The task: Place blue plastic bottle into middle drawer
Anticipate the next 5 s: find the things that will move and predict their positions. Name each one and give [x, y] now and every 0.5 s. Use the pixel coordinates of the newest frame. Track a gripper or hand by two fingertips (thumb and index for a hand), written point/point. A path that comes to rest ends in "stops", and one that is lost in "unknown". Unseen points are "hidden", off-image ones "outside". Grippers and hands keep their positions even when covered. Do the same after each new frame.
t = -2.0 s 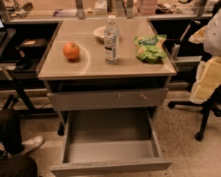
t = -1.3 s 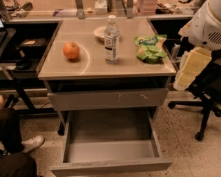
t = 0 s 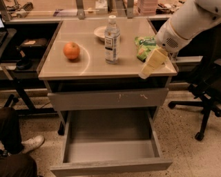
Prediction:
robot gripper with yellow fingers: [142, 76]/[153, 37] [133, 70]/[145, 36] [130, 68]/[142, 36] [124, 64]/[135, 35] [118, 59]/[129, 32] [112, 54]/[122, 30] [105, 51]/[114, 28] [104, 50]/[112, 28] [103, 47]/[108, 34] [103, 46]/[107, 36] [107, 48]/[110, 39]

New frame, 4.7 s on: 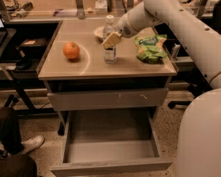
clear plastic bottle with white cap: [110, 40] [115, 44] [122, 52] [125, 54] [127, 56] [128, 58] [130, 73] [131, 87] [130, 94] [128, 102] [126, 110]
robot gripper with yellow fingers: [103, 46]/[107, 37] [108, 50]/[112, 40] [116, 58]/[119, 48] [119, 61]/[122, 51] [120, 63]/[123, 52] [121, 65]/[124, 54] [122, 78]/[126, 67] [122, 91]/[127, 80] [121, 98]/[125, 88] [119, 105]/[123, 95] [117, 113]/[121, 104]

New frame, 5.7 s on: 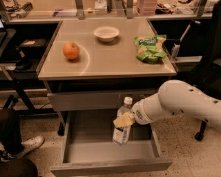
clear plastic bottle with white cap: [123, 122] [120, 122] [116, 122] [114, 123] [114, 126] [113, 129] [113, 129] [113, 127] [113, 125] hidden hidden
robot gripper with yellow fingers: [115, 124]/[119, 115] [112, 123]/[116, 115] [109, 123]/[113, 115] [107, 123]/[111, 116] [106, 126]/[111, 118] [106, 128]/[111, 121] [106, 128]/[111, 121] [107, 126]/[112, 120] [107, 125]/[113, 119] [109, 126]/[115, 120] [111, 127]/[118, 122]
human hand: outside outside outside [0, 122]/[3, 116] [0, 123]/[4, 117] [0, 125]/[5, 119] [1, 126]/[8, 118] [3, 127]/[13, 117] [5, 128]/[18, 116] [7, 127]/[20, 115] [12, 127]/[25, 115]

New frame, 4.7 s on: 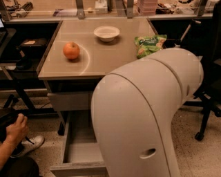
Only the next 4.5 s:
robot gripper with yellow fingers: [109, 126]/[116, 121] [112, 128]/[119, 123] [115, 131]/[123, 126] [117, 132]/[125, 127] [118, 132]/[126, 128] [117, 132]/[127, 127] [115, 133]/[132, 127] [112, 136]/[141, 128] [111, 134]/[142, 127] [111, 133]/[142, 127]
human hand: [8, 127]/[20, 114] [15, 127]/[27, 115] [19, 128]/[32, 116] [13, 129]/[28, 116] [6, 131]/[17, 118] [0, 133]/[8, 121] [0, 136]/[9, 123] [0, 127]/[1, 119] outside outside

